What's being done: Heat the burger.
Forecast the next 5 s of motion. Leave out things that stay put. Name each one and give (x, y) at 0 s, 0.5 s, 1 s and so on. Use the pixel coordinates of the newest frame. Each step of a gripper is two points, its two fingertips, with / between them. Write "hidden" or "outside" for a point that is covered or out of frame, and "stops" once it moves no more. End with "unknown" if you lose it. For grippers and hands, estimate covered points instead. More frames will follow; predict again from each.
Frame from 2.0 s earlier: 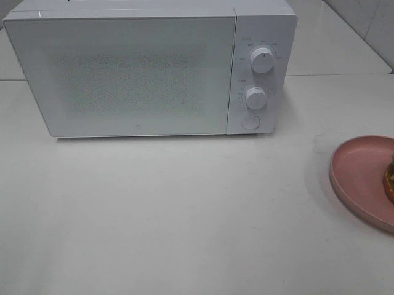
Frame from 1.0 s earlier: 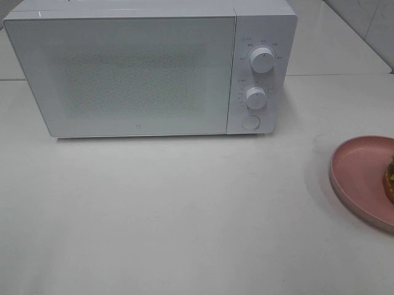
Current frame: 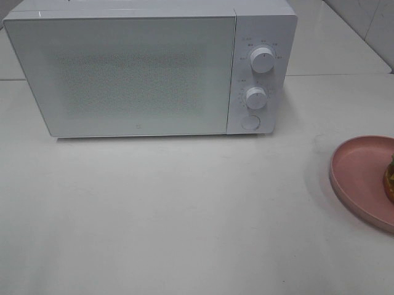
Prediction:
black robot gripper: outside outside outside (376, 58)/(380, 58) (333, 80)/(338, 80) (295, 102)/(301, 102) (276, 117)/(281, 117) (267, 124)/(272, 124) (277, 125)/(280, 128) (288, 126)/(288, 132) (273, 135)/(274, 140)

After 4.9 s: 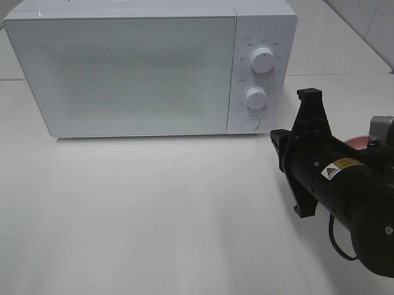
white microwave door: (128, 76) (128, 76) (128, 76) (128, 76) (128, 76) (128, 76) (128, 76) (128, 76) (119, 87) (101, 110) (82, 132)
black robot gripper: (275, 133)/(275, 138) (268, 143)/(268, 147) (265, 133)/(266, 138) (258, 130)/(259, 135) (254, 127)/(255, 131) (251, 123)/(252, 127) (251, 120)/(252, 125) (248, 119)/(249, 124) stops

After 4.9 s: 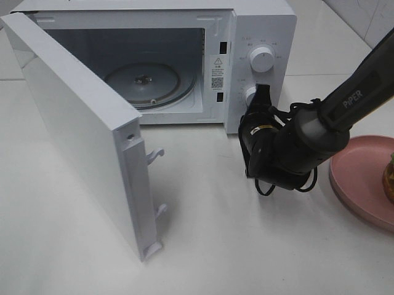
white microwave door: (86, 129) (63, 143) stops
black robot gripper: (247, 119)/(247, 123) (247, 119)/(247, 123) (249, 117)/(250, 121) (254, 119)/(254, 123) (243, 110)/(242, 114) (278, 136)/(271, 143) (339, 174)/(322, 185) (378, 170)/(351, 178) (393, 165)/(346, 177) (384, 177)/(333, 191) (372, 183)/(322, 198)

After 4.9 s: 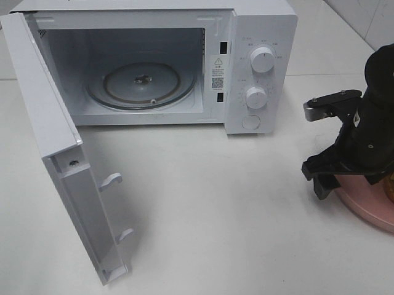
pink plate: (393, 184) (393, 184) (393, 184) (393, 184) (393, 183) (393, 181) (393, 182) (393, 185) (392, 189) (380, 193) (358, 196)
burger: (393, 176) (393, 176) (393, 176) (393, 176) (393, 175) hidden hidden hidden (393, 173) (387, 173) (375, 174)
black robot gripper: (374, 183)/(322, 197) (367, 186)/(324, 199) (360, 189)/(326, 200) (353, 192)/(328, 201) (348, 191)/(341, 196) (357, 189)/(350, 194) (359, 192)/(352, 198) (355, 199)/(350, 205) (352, 205)/(348, 212) (346, 211)/(342, 218) (338, 215)/(334, 224)

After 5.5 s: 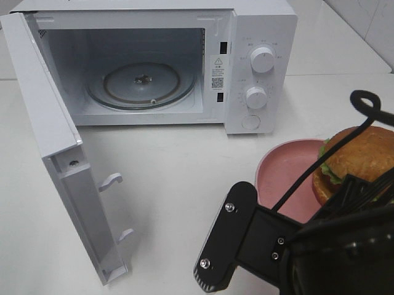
pink plate: (337, 200) (311, 197) (273, 183) (243, 170) (223, 157) (203, 143) (195, 155) (178, 164) (171, 159) (152, 139) (144, 124)
burger: (363, 174) (329, 165) (283, 143) (250, 127) (226, 116) (203, 104) (191, 118) (174, 127) (167, 123) (150, 105) (145, 93)
black robot gripper: (329, 220)/(327, 229) (311, 219)/(309, 228) (283, 206)/(282, 215) (260, 192)/(260, 201) (245, 176)/(246, 185) (230, 161)/(231, 170) (229, 167)/(231, 176) (218, 173)/(221, 181) (210, 166)/(213, 174) (187, 145)/(190, 152) (175, 129)/(178, 136)

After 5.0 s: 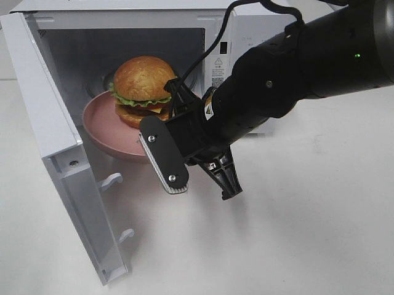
pink plate: (144, 124) (139, 115) (135, 104) (133, 91) (132, 79) (133, 70) (134, 65) (138, 66) (144, 71) (143, 76) (143, 76)
burger: (145, 93) (140, 84) (136, 75) (134, 63) (132, 53) (134, 46) (135, 42) (140, 44) (148, 50) (148, 54) (148, 54)
black robot gripper: (175, 129)/(178, 136) (167, 119)/(169, 126) (159, 109)/(161, 116) (151, 97)/(152, 104) (144, 86)/(145, 93) (143, 78)/(144, 84) (142, 73)/(144, 79) (145, 74)/(146, 80) (149, 76)/(150, 87) (150, 75)/(152, 100) (151, 69)/(155, 105)

